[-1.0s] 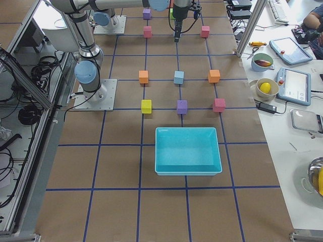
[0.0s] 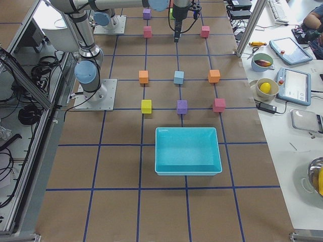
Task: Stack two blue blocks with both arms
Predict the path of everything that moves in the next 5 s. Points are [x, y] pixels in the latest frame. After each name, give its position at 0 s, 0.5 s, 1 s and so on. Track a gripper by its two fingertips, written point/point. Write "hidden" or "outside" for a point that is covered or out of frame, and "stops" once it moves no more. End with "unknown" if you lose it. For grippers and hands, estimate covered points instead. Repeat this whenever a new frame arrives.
light blue block: [179, 78] [179, 78] [179, 78] [179, 78] [179, 77] [182, 74] [185, 71] [188, 62] [190, 50] stops
right gripper: [176, 42]/[176, 39] [179, 49]/[179, 46] [181, 56]/[182, 52] [181, 68]/[181, 63] [179, 79]/[179, 74] [182, 76]/[182, 72] [185, 73]/[185, 69] [187, 64]/[188, 59] [189, 52]/[190, 48] stops

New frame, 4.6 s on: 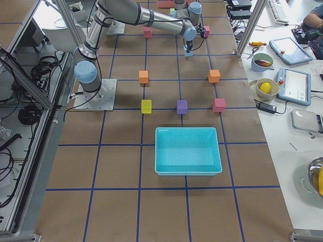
right gripper: [188, 52]/[188, 48] [187, 54]/[188, 49] [187, 55]/[187, 50] [191, 53]/[191, 49] [190, 51]/[190, 47] [187, 49]/[188, 45] [186, 48]/[186, 44] [184, 47]/[185, 43] [183, 48]/[183, 44] [180, 48]/[181, 44] [177, 48]/[177, 44]
left gripper: [179, 27]/[179, 24] [182, 25]/[182, 21] [184, 22]/[184, 18] [186, 22]/[186, 18] [190, 26]/[190, 22] [191, 33]/[191, 29] [190, 41]/[190, 37] [190, 46]/[189, 42] [190, 48]/[189, 43] [188, 42]/[187, 36] [185, 31]/[185, 26]

